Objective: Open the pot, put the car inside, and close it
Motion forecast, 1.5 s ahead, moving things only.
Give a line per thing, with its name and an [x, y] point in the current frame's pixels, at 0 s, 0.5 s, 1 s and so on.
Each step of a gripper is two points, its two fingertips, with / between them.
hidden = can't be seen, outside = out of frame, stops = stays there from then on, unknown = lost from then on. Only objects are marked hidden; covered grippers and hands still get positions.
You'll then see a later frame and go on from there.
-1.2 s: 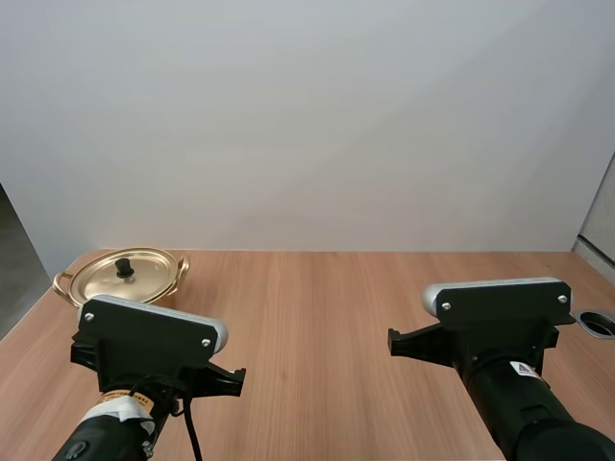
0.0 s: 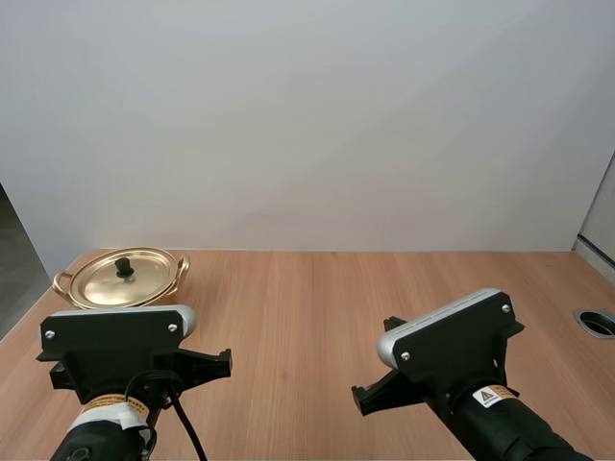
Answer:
robot's right gripper: [393, 329]/[393, 329] [398, 326]/[398, 326] [417, 319]/[417, 319] [433, 326]/[433, 326]

